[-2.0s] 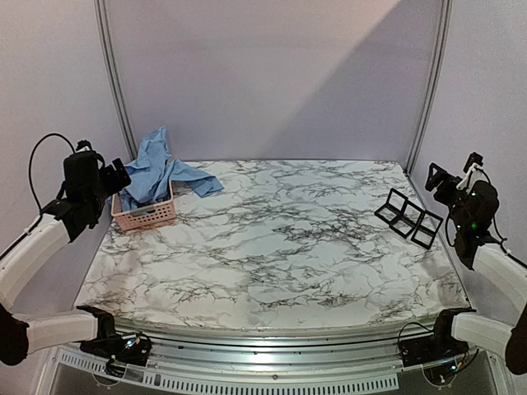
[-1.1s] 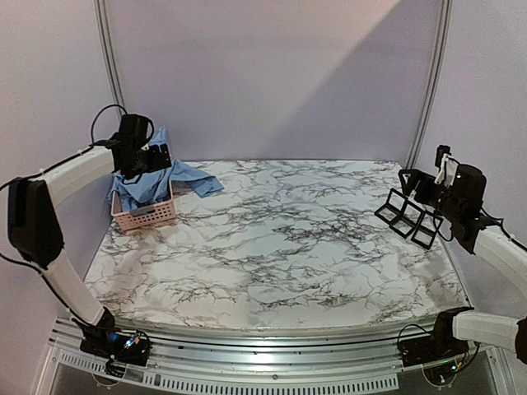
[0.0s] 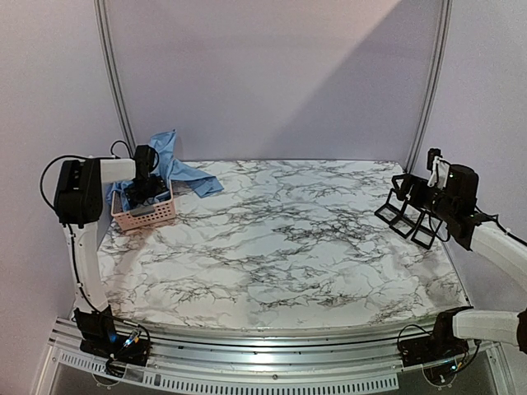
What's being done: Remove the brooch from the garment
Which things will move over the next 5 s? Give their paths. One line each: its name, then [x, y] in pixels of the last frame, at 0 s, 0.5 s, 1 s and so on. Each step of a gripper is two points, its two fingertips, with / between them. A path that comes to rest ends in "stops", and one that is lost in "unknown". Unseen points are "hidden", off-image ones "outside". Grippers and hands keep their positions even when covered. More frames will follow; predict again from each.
blue button-up shirt: [160, 175] [160, 173] [157, 143] [210, 90] [239, 108] [254, 161] [269, 213] [272, 222] [272, 222] [274, 208] [275, 184]
robot's left gripper: [135, 202]/[158, 193] [143, 195]/[145, 195] [133, 131]/[135, 130] [194, 61]/[196, 61] [230, 72]/[232, 72] [216, 190]/[237, 190] [206, 202]/[233, 199] [201, 219]/[226, 211] [208, 230]/[227, 221] [224, 210]/[224, 209] [206, 72]/[206, 71]
robot's right gripper: [393, 178]/[417, 184] [393, 177]/[416, 184] [394, 173]/[417, 181] [392, 172]/[415, 180] [392, 171]/[415, 178] [381, 172]/[404, 177] [336, 181]/[359, 181] [313, 187]/[333, 191] [309, 203]/[325, 206] [309, 189]/[310, 189] [315, 78]/[315, 78]

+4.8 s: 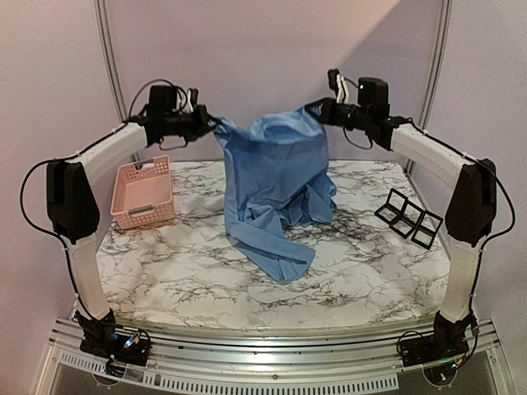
blue button-up shirt: [276, 188] [273, 177] [272, 187] [276, 223] [279, 258] [279, 259] [279, 259] [279, 259] [279, 259] [280, 256] [281, 255]
robot's left gripper: [219, 123]/[219, 123] [194, 82]/[194, 82] [209, 176]/[209, 176] [216, 268]/[217, 268] [211, 264]/[228, 270] [205, 226]/[229, 219] [202, 229]/[227, 218] [201, 233]/[224, 221] [212, 224]/[223, 216] [223, 206]/[223, 206] [206, 170]/[206, 170]
robot's right gripper: [306, 108]/[306, 108] [324, 96]/[324, 96] [342, 152]/[342, 152] [354, 241]/[354, 241] [345, 252]/[368, 260] [332, 207]/[358, 218] [330, 195]/[354, 206] [327, 203]/[349, 211] [326, 203]/[343, 210] [331, 199]/[331, 199] [347, 175]/[347, 175]

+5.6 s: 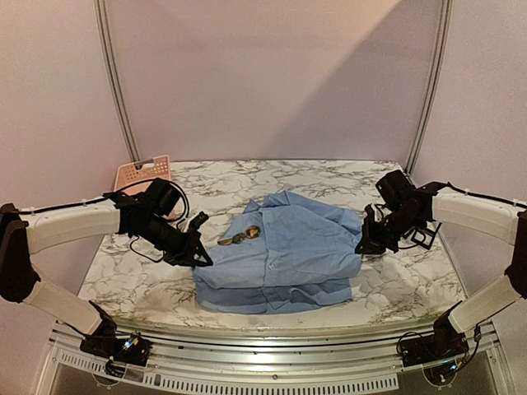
blue button-up shirt: [282, 255] [289, 259] [291, 260] [291, 260] [291, 260] [294, 259] [290, 249] [283, 238] [278, 229] [281, 237] [280, 238]
green and orange round brooch: [225, 242] [234, 249] [236, 250] [236, 250] [236, 250] [241, 248] [240, 237] [238, 223] [236, 211] hidden hidden
dark round brooch: [239, 238] [247, 244] [249, 245] [249, 245] [249, 245] [254, 242] [252, 229] [249, 213] [245, 199] hidden hidden
red-brown round brooch: [253, 232] [261, 238] [263, 239] [263, 239] [263, 239] [268, 236] [265, 221] [260, 203] [256, 188] hidden hidden
robot's left gripper: [210, 265]/[211, 265] [204, 281]/[221, 281] [212, 227]/[236, 225] [228, 229]/[251, 223] [237, 226]/[256, 220] [253, 221]/[253, 221] [230, 157]/[230, 157] [194, 143]/[194, 143] [183, 182]/[184, 181] [189, 201]/[208, 196] [210, 214]/[233, 209]
robot's right gripper: [358, 251]/[358, 251] [364, 256]/[377, 259] [349, 201]/[373, 209] [325, 209]/[347, 215] [320, 226]/[336, 230] [327, 225]/[327, 225] [326, 169]/[326, 169] [320, 133]/[320, 133] [318, 161]/[318, 161] [326, 161]/[340, 162] [295, 171]/[321, 167]

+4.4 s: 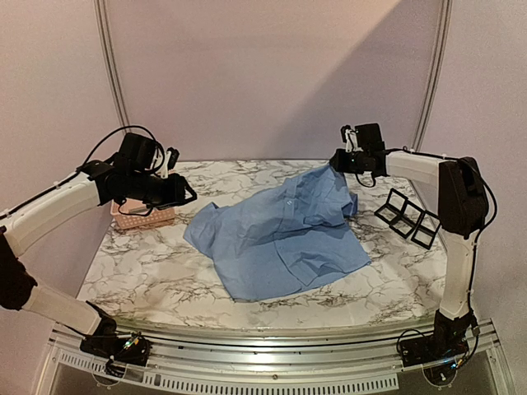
blue button-up shirt: [282, 236] [281, 238] [280, 239] [280, 238] [283, 243] [287, 249] [291, 254] [295, 258] [297, 261] [296, 265] [295, 267]
green and orange round brooch: hidden hidden hidden hidden hidden hidden hidden [280, 223] [269, 224] [252, 240] [245, 249]
dark round brooch: hidden hidden hidden hidden [288, 209] [289, 212] [291, 216] [292, 221] [281, 223] [264, 237] [256, 244]
red-brown round brooch: hidden hidden hidden hidden [301, 206] [302, 208] [303, 212] [305, 216] [293, 219] [274, 230] [265, 235]
robot's left gripper: [185, 200]/[197, 197] [209, 215]/[231, 210] [215, 217]/[238, 210] [215, 216]/[237, 209] [212, 210]/[235, 203] [227, 207]/[250, 203] [236, 216]/[255, 216] [248, 221]/[257, 220] [240, 221]/[240, 221] [208, 258]/[215, 258] [208, 213]/[233, 213]
robot's right gripper: [330, 162]/[334, 163] [305, 161]/[331, 158] [286, 196]/[309, 198] [280, 212]/[295, 213] [300, 230]/[300, 230] [324, 265]/[324, 265] [329, 267]/[329, 267] [329, 267]/[329, 267] [338, 262]/[338, 262] [328, 249]/[343, 247] [301, 212]/[325, 211]

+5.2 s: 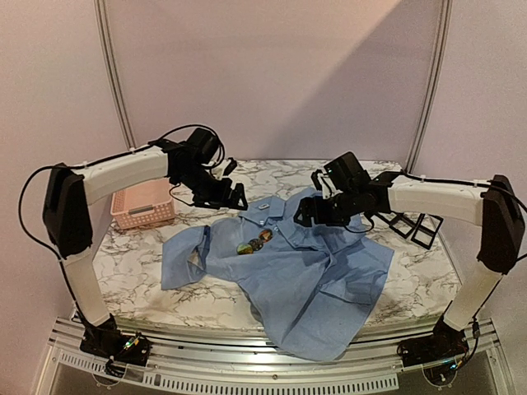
green and orange round brooch: [245, 249] [245, 249] [244, 249] [243, 244] [239, 237] [239, 237] [239, 237] [239, 237] [243, 234] [246, 232] [246, 231]
dark round brooch: [256, 244] [256, 244] [256, 244] [254, 239] [249, 231] [249, 231] [249, 231] [249, 231] hidden hidden hidden
red-brown round brooch: [265, 235] [265, 235] [265, 235] [263, 230] [257, 222] [257, 222] [257, 222] hidden hidden hidden hidden
robot's left gripper: [220, 207]/[246, 208] [231, 211]/[256, 213] [237, 215]/[255, 216] [243, 213]/[244, 213] [226, 200]/[240, 198] [207, 206]/[229, 204] [204, 219]/[227, 219] [212, 235]/[227, 234] [227, 233]/[227, 233] [232, 224]/[232, 224] [234, 224]/[234, 224]
robot's right gripper: [295, 219]/[320, 220] [292, 214]/[316, 218] [297, 217]/[309, 219] [301, 215]/[301, 215] [295, 204]/[311, 205] [266, 208]/[283, 203] [246, 228]/[261, 224] [244, 229]/[255, 226] [240, 230]/[251, 226] stops

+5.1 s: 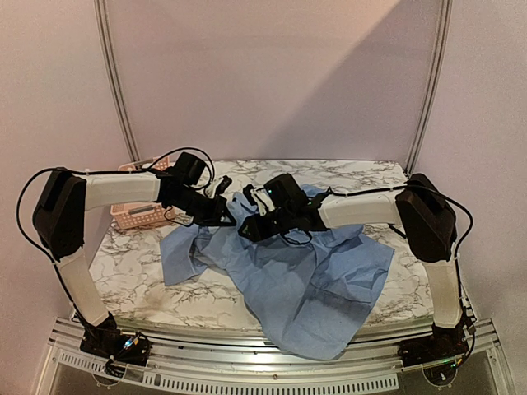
green and orange round brooch: [246, 231] hidden hidden hidden hidden hidden hidden hidden hidden hidden [261, 235]
robot's left gripper: [235, 224]/[235, 224] [237, 225]/[237, 225] [237, 224]/[238, 224] [237, 224]/[237, 224] [237, 224]/[237, 224] [237, 224]/[237, 224] [237, 224]/[237, 224] [235, 225]/[235, 225] [222, 225]/[231, 225] [221, 199]/[238, 206] [242, 221]/[251, 228]
robot's right gripper: [239, 233]/[250, 230] [241, 234]/[249, 231] [246, 232]/[250, 231] [249, 230]/[249, 230] [247, 232]/[248, 231] [240, 236]/[246, 234] [243, 240]/[247, 239] [245, 239]/[245, 239] [252, 240]/[252, 240] [260, 238]/[260, 238] [264, 242]/[264, 242]

